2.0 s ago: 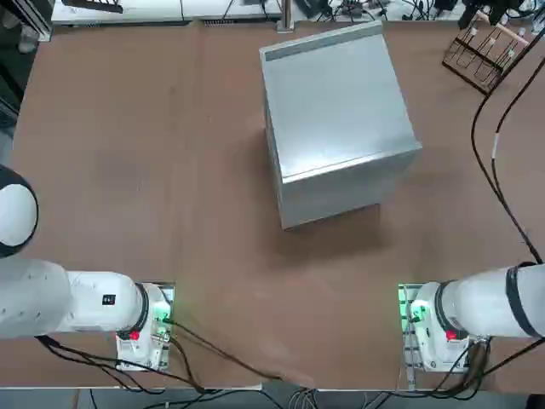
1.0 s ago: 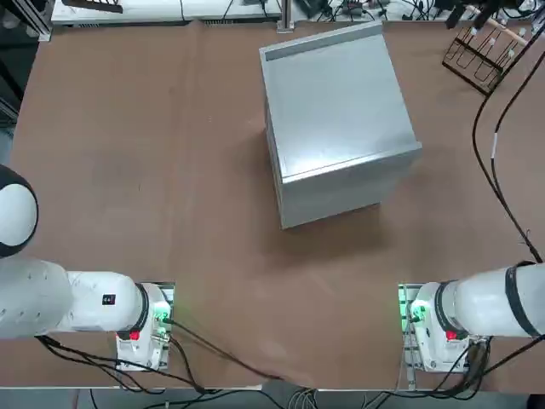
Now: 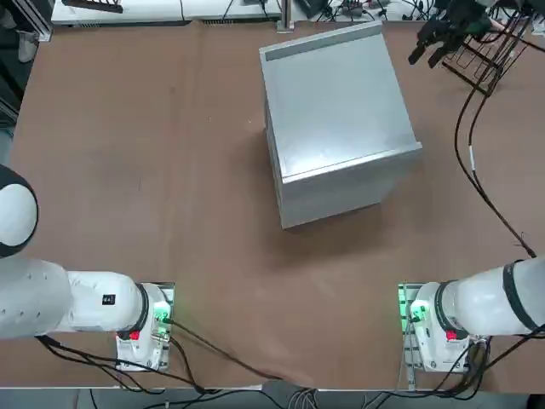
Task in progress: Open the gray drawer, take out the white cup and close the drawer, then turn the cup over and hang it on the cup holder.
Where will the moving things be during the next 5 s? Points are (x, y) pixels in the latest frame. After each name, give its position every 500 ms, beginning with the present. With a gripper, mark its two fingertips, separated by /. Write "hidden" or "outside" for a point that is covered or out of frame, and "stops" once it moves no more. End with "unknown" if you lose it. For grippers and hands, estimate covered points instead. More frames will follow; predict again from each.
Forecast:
wooden drawer with gray front: hidden hidden hidden hidden hidden hidden (380, 108) (398, 104) (410, 102) (419, 100) (421, 100)
white cup with black handle: hidden hidden hidden hidden hidden hidden hidden (397, 100) (410, 97) (418, 96) (419, 95)
right gripper: (411, 62)/(431, 66) (404, 75)/(422, 80) (400, 83)/(415, 89) (397, 81)/(407, 94) (396, 82)/(404, 97) (402, 84)/(410, 100) (423, 88)/(432, 101) (445, 91)/(453, 104) (458, 91)/(466, 102) (468, 90)/(480, 98) (477, 79)/(492, 84)

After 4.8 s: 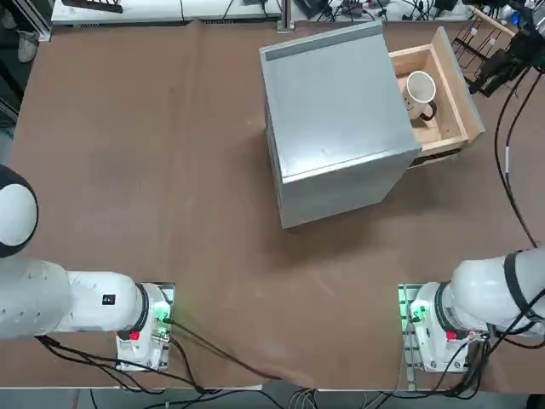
right gripper: (471, 91)/(485, 95) (484, 66)/(498, 72) (458, 53)/(477, 65) (432, 39)/(456, 58) (420, 58)/(443, 76) (419, 70)/(440, 88) (420, 78)/(441, 95) (419, 85)/(442, 99) (417, 91)/(439, 103) (419, 95)/(433, 103) (423, 95)/(429, 99)

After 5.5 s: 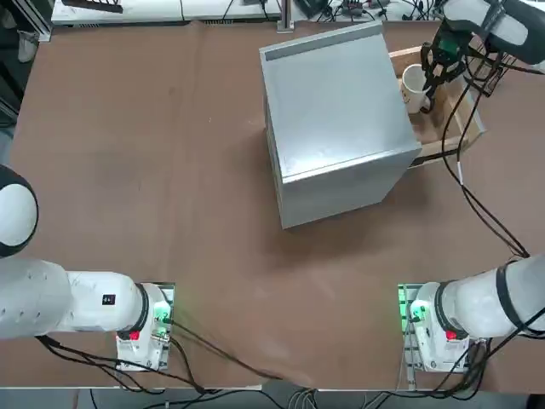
white cup with black handle: (416, 89) (448, 76) (481, 64) (514, 51) (520, 70) (505, 84) (489, 99) (472, 112) (466, 118) hidden hidden
right gripper: (425, 89)/(429, 95) (460, 76)/(464, 82) (495, 62)/(500, 68) (530, 49)/(535, 54) (535, 67)/(537, 72) (517, 81)/(522, 86) (499, 97)/(503, 101) (480, 112)/(485, 115) (469, 121)/(473, 124) (460, 121)/(473, 130) (468, 95)/(482, 110)

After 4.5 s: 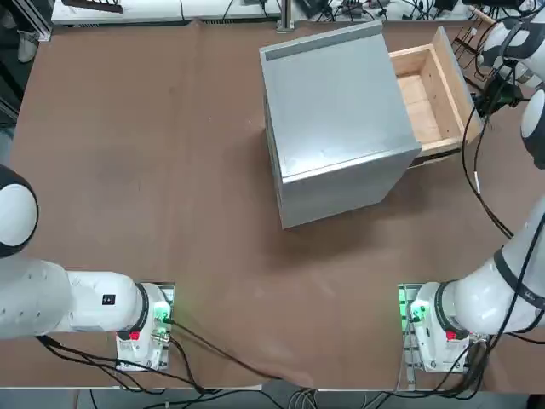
wooden drawer with gray front: (421, 100) (421, 100) (421, 100) (421, 100) (416, 101) (402, 104) (382, 107) (373, 109) hidden hidden hidden
right gripper: (460, 121)/(473, 130) (468, 95)/(482, 110) (474, 80)/(487, 86) (465, 69)/(473, 74) (456, 70)/(462, 76) (441, 74)/(445, 79) (420, 78)/(424, 83) (406, 80)/(410, 85) (396, 81)/(399, 86) (412, 73)/(417, 77) (429, 64)/(435, 69)

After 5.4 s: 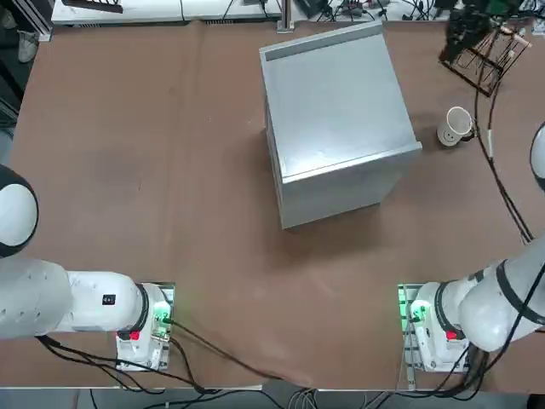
right gripper: (441, 58)/(448, 62) (481, 70)/(487, 73) (503, 87)/(507, 90) (509, 100)/(509, 106) (509, 107)/(505, 120) (499, 115)/(496, 130) (493, 119)/(489, 135) (487, 119)/(483, 138) (483, 119)/(479, 140) (479, 120)/(474, 141) (474, 122)/(469, 142)

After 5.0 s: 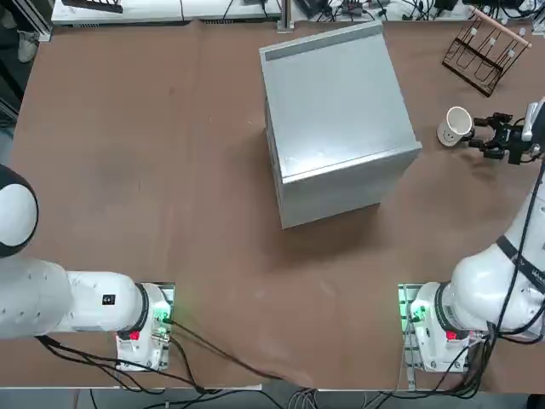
white cup with black handle: (455, 127) (455, 127) (455, 126) (457, 121) (469, 111) (485, 97) (500, 77) (506, 70) hidden (514, 35) (513, 34)
right gripper: (474, 122)/(469, 142) (470, 125)/(463, 142) (468, 130)/(463, 139) (466, 130)/(464, 134) (482, 115)/(479, 120) (501, 94)/(499, 100) (516, 66)/(515, 72) (516, 51)/(516, 57) (515, 31)/(511, 37) (513, 22)/(508, 27) (512, 21)/(506, 26)

